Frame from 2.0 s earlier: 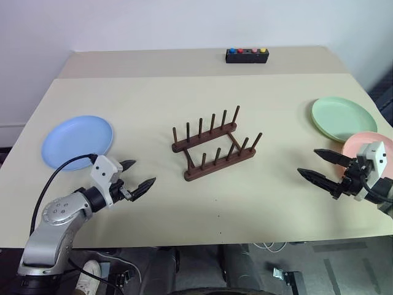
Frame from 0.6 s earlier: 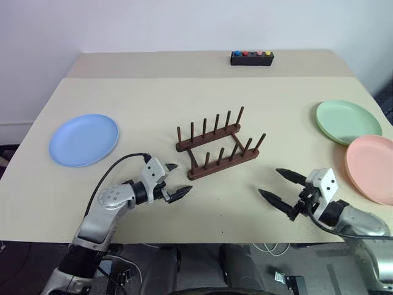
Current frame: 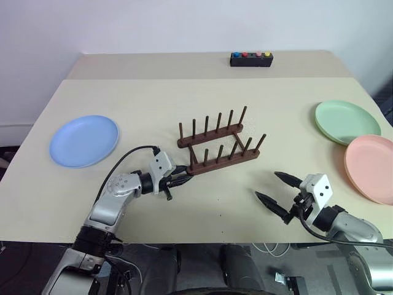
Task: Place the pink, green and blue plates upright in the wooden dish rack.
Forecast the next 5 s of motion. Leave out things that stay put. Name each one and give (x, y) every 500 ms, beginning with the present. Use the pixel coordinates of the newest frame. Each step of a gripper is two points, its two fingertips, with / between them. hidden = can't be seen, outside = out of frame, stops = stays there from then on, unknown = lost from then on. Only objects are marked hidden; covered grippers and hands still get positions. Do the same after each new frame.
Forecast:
wooden dish rack: (219, 145) (251, 149) (248, 149) (242, 149) (241, 148) (241, 145) (240, 141) (240, 138) stops
left gripper: (188, 167)/(193, 176) (213, 160)/(216, 170) (209, 160)/(213, 170) (199, 158)/(204, 173) (192, 156)/(200, 175) (205, 163)/(210, 173) (214, 165)/(216, 167) (211, 162)/(214, 164) (215, 170)/(217, 173) (226, 181)/(227, 185) (225, 181)/(227, 185)
right gripper: (255, 192)/(274, 172) (262, 200)/(281, 181) (264, 199)/(284, 180) (267, 195)/(285, 178) (270, 189)/(285, 177) (271, 176)/(278, 169) (270, 163)/(273, 162) (273, 162)/(275, 161) (300, 176)/(310, 173) (335, 185)/(356, 180) (351, 180)/(358, 177)

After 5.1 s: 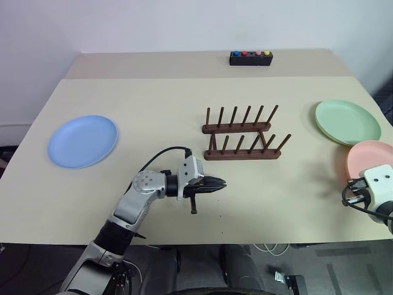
pink plate: (380, 173) (362, 85) (313, 64) (298, 71) (290, 89) (285, 103) (284, 110) stops
green plate: (347, 122) (347, 122) (347, 122) (347, 122) (347, 122) (347, 122) (347, 122) (347, 122) (356, 121) (364, 104) (369, 29)
left gripper: (225, 181)/(227, 185) (231, 179)/(232, 183) (228, 174)/(229, 178) (226, 172)/(227, 177) (225, 172)/(226, 176) (224, 172)/(225, 176) (223, 173)/(224, 177) (223, 174)/(225, 178) (221, 173)/(223, 177) stops
right gripper: (354, 179)/(358, 176) (333, 117)/(340, 113) (316, 85)/(324, 81) (311, 79)/(319, 78) (305, 88)/(312, 87) (303, 92)/(309, 91) (312, 96)/(322, 93) (334, 127)/(360, 116) (337, 132)/(351, 125) (338, 124)/(343, 121) (335, 65)/(343, 60)

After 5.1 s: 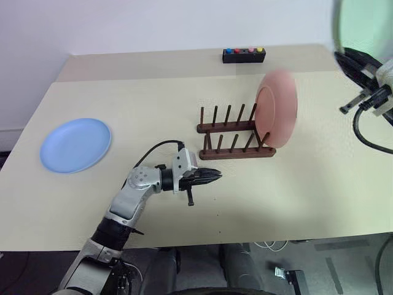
green plate: (370, 14) (260, 44) (244, 72) (251, 79) (258, 82) (254, 92) (252, 104) (252, 114) stops
left gripper: (221, 171)/(222, 176) (219, 173)/(220, 177) (215, 172)/(216, 177) (214, 172)/(215, 176) (215, 171)/(216, 175) (214, 169)/(215, 173) (214, 167)/(215, 171) (214, 167)/(215, 172) (215, 168)/(216, 172) (152, 125)/(169, 134) (67, 120)/(88, 126)
right gripper: (334, 53)/(343, 48) (258, 78)/(269, 73) (248, 90)/(258, 88) (254, 93)/(265, 91) (262, 96)/(272, 94) (258, 104)/(269, 102) (254, 111)/(266, 105) (253, 113)/(267, 101) (257, 109)/(273, 93) (231, 129)/(245, 98) (204, 156)/(210, 117)

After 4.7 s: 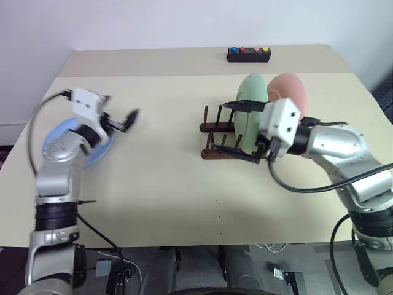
blue plate: (81, 142) (81, 142) (91, 132) (128, 104) (193, 60) (199, 62) (196, 50) (189, 40) (196, 72) (204, 89) (209, 99)
left gripper: (111, 96)/(138, 109) (38, 136)/(55, 136) (53, 128)/(61, 130) (93, 95)/(96, 97) (146, 44)/(150, 44) (149, 51)/(156, 52) (123, 81)/(141, 85) (112, 114)/(139, 123) (139, 133)/(161, 147) (145, 134)/(165, 149) (145, 133)/(166, 148)
right gripper: (211, 146)/(222, 104) (200, 162)/(202, 125) (203, 160)/(210, 125) (204, 147)/(215, 110) (201, 125)/(206, 94) (203, 118)/(200, 112) (193, 107)/(192, 101) (182, 94)/(185, 89) (192, 98)/(201, 94) (202, 102)/(211, 99) (203, 104)/(216, 98)

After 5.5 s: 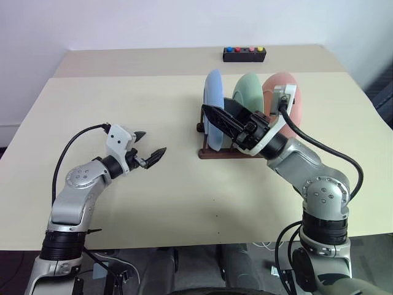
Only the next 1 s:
right gripper: (202, 106)/(220, 97) (208, 109)/(228, 95) (218, 109)/(241, 88)

